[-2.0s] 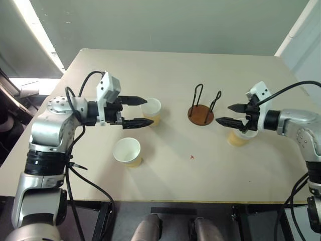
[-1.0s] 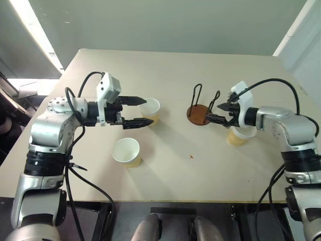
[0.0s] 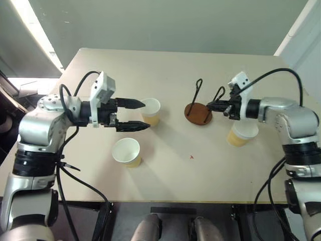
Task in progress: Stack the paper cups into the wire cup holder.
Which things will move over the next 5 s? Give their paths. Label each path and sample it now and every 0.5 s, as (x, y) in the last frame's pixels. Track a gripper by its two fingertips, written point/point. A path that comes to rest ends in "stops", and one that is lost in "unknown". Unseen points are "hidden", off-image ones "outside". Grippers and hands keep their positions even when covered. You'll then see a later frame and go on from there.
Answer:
wire cup holder with wooden base: (202, 104) (199, 122) (196, 140) (194, 150) stops
yellow paper cup: (127, 152) (127, 152) (127, 152) (127, 152) (127, 153) (126, 153) (126, 153) (139, 141) (162, 122) (184, 102) (195, 111)
left gripper: (145, 105)/(150, 126) (147, 117)/(148, 140) (149, 129)/(145, 154) (149, 139)/(142, 167) (139, 147)/(132, 175) (130, 155)/(122, 184) (129, 159)/(122, 189) (141, 148)/(138, 169) (161, 127)/(161, 145) (181, 106)/(183, 120) (192, 112)/(192, 127)
right gripper: (209, 103)/(206, 106) (207, 118)/(206, 128) (205, 133)/(206, 149) (208, 141)/(208, 162) (217, 126)/(220, 150) (226, 110)/(232, 138) (228, 110)/(236, 141) (230, 111)/(238, 143) (234, 112)/(240, 143) (237, 112)/(243, 144) (244, 115)/(248, 146)

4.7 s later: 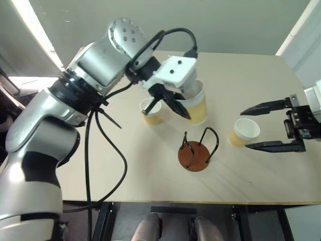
yellow paper cup: (193, 102) (197, 117) (199, 132) (197, 147) stops
yellow paper cup: (244, 132) (244, 132) (244, 132) (244, 132) (244, 132) (243, 132) (244, 125) (219, 108) (209, 120) (204, 132) (199, 141)
left gripper: (189, 104)/(191, 119) (194, 118)/(192, 132) (202, 126)/(193, 142) (215, 123)/(192, 146) (184, 97)/(173, 125) (164, 102)/(158, 130) (150, 112)/(145, 139) (148, 114)/(142, 143) (151, 116)/(143, 145) (151, 116)/(145, 143) (151, 113)/(147, 140)
right gripper: (240, 114)/(245, 146) (246, 116)/(250, 147) (250, 115)/(251, 145) (248, 111)/(248, 140) (244, 118)/(243, 140) (241, 126)/(240, 141) (245, 127)/(242, 134) (225, 114)/(220, 122) (215, 126)/(212, 134) (206, 126)/(208, 140) (195, 114)/(204, 137)

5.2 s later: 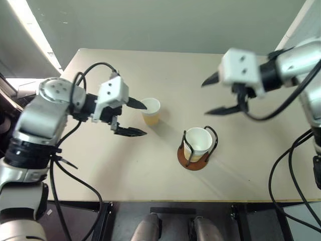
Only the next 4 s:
yellow paper cup: (150, 111) (150, 111) (150, 111) (152, 102) (170, 87) (197, 102) (201, 116) (200, 128) (199, 140)
left gripper: (147, 108)/(147, 134) (148, 105)/(146, 126) (151, 106)/(148, 124) (153, 101)/(151, 111) (169, 92)/(170, 101) (191, 102)/(195, 116) (199, 112)/(197, 129) (202, 122)/(194, 139) (206, 131)/(192, 150)
right gripper: (201, 86)/(204, 113) (211, 87)/(210, 113) (213, 88)/(210, 115) (215, 90)/(212, 116) (231, 99)/(232, 129) (239, 108)/(243, 138) (242, 107)/(246, 138) (244, 103)/(249, 135) (246, 100)/(251, 133)

